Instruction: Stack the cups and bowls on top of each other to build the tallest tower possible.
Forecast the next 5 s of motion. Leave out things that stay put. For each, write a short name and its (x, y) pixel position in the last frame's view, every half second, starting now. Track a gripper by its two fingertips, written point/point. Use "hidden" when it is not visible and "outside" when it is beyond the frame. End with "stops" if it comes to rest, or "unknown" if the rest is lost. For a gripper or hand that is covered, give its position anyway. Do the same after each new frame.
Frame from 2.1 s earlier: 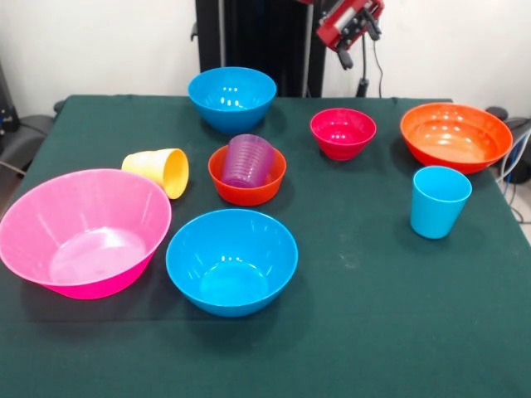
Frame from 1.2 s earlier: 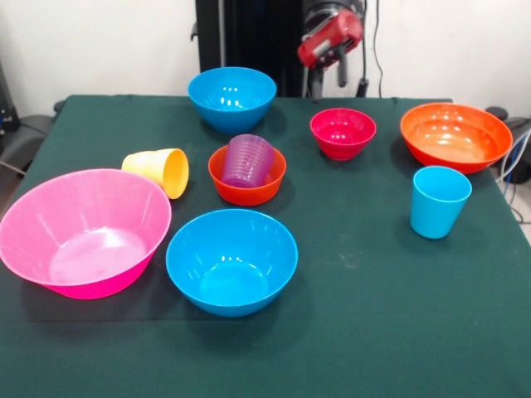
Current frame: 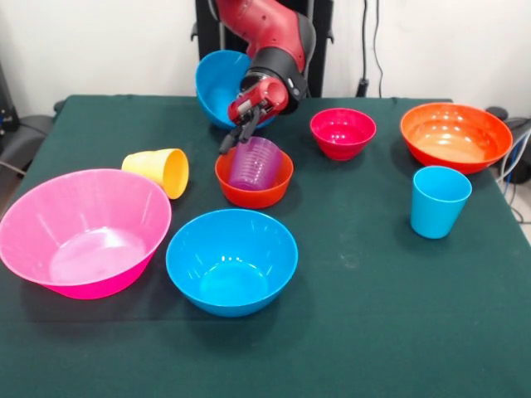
blue bowl: (236, 90) (237, 90) (227, 91) (220, 95) stops
small crimson bowl: (343, 133) (343, 133) (343, 133) (343, 133) (343, 133) (343, 133) (343, 133) (343, 133) (340, 131) (339, 129) (358, 134)
gripper: (240, 138)/(225, 147) (243, 139)/(228, 148) (253, 123)/(237, 132) (290, 70)/(272, 83) (314, 50)/(295, 64) (315, 68)/(296, 80) (319, 89)/(300, 101) (318, 115)/(300, 126) (316, 136)/(298, 146) (311, 140)/(293, 150) (316, 132)/(297, 143)

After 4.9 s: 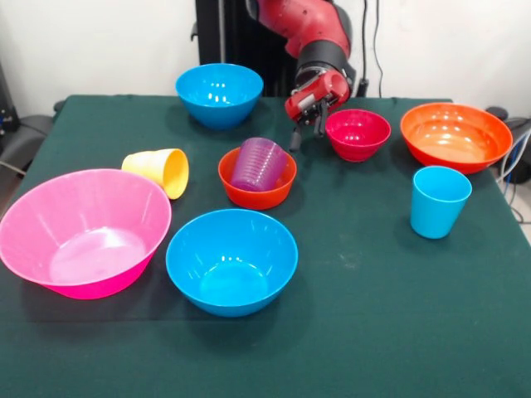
purple ribbed cup: (258, 166) (258, 166) (258, 166) (252, 168) (246, 169) stops
gripper: (315, 133)/(297, 144) (325, 117)/(306, 130) (306, 121)/(289, 133) (292, 134)/(276, 145) (289, 138)/(273, 148) (291, 134)/(274, 146) (296, 123)/(279, 136) (270, 111)/(254, 124) (271, 110)/(256, 122) (273, 119)/(259, 130) (272, 133)/(258, 143)

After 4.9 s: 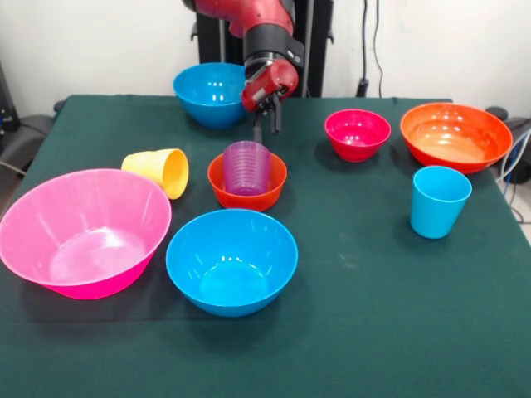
small orange bowl: (247, 180) (247, 180) (247, 181) (244, 185) (241, 194) (286, 192) (291, 196) (311, 200) (309, 201) (308, 194) (312, 186)
purple ribbed cup: (246, 169) (246, 169) (246, 170) (243, 176) (242, 182) (315, 151) (334, 159) (339, 161) (339, 163) (352, 163) (378, 173)
gripper: (272, 133)/(258, 143) (268, 142)/(255, 152) (269, 145)/(255, 156) (262, 150)/(249, 160) (265, 171)/(254, 180) (259, 187)/(259, 187) (276, 192)/(276, 192) (291, 194)/(291, 194) (285, 205)/(285, 205) (291, 197)/(291, 197) (294, 174)/(294, 174)

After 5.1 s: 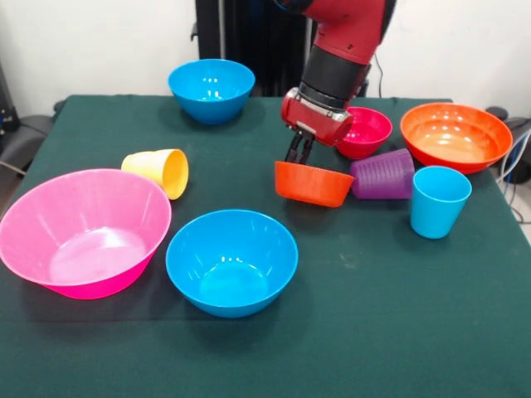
small orange bowl: (313, 184) (295, 187) (292, 182) (293, 185) (293, 184) (293, 182) (296, 181) (313, 179) (351, 195) (359, 200) (359, 200)
purple ribbed cup: (383, 175) (385, 181) (385, 181) (385, 181) (385, 181) (385, 181) (385, 181) (386, 181) (406, 173) (413, 170) (413, 171)
gripper: (294, 173)/(294, 173) (275, 161)/(275, 161) (273, 160)/(273, 160) (287, 184)/(270, 165) (283, 173)/(268, 154) (302, 144)/(289, 122) (324, 173)/(310, 150) (325, 192)/(313, 168) (375, 197)/(359, 176) (399, 161)/(378, 142) (410, 150)/(383, 133)

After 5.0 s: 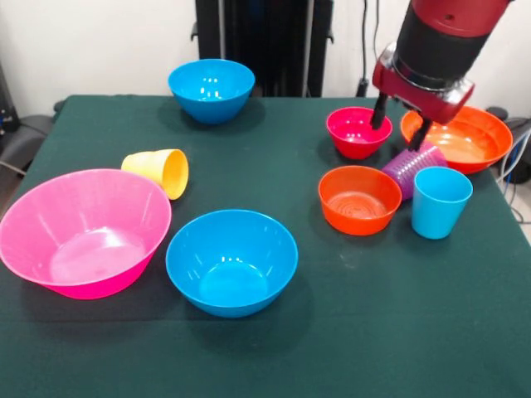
purple ribbed cup: (413, 171) (413, 170) (405, 164) (388, 153) stops
light blue cup: (440, 202) (440, 199) (441, 182) (432, 165) (440, 167) stops
gripper: (405, 143)/(379, 125) (446, 198)/(414, 186) (483, 226)/(452, 217) (493, 191)/(464, 183) (526, 165)/(493, 160) outside/(519, 149) (528, 125)/(490, 123) (488, 88)/(454, 86) outside/(504, 89) outside (523, 104)/(490, 108)

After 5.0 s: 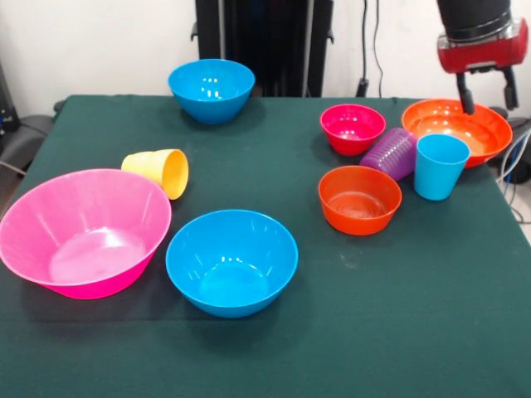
small orange bowl: (359, 200) (359, 200) (359, 200) (359, 200) (359, 200) (359, 200) (350, 202) (337, 204) stops
purple ribbed cup: (391, 155) (391, 155) (390, 155) (383, 153) (368, 152) (366, 152) (353, 152) (333, 152) stops
small crimson bowl: (353, 129) (353, 129) (352, 128) (346, 127) (338, 125) stops
light blue cup: (440, 167) (440, 167) (438, 166) (430, 162) (427, 159) (418, 166) (405, 150) (385, 119) (392, 114) (386, 115) (373, 109)
wide orange bowl: (456, 133) (456, 133) (457, 133) (459, 131) (465, 124) stops
gripper: (513, 108)/(481, 111) (495, 115)/(463, 116) (480, 124)/(450, 125) (462, 149)/(435, 150) (464, 158)/(438, 161) (447, 162)/(445, 162) (425, 151)/(425, 151) (409, 112)/(409, 112) (430, 107)/(430, 107) (423, 117)/(423, 117) (393, 108)/(393, 108)

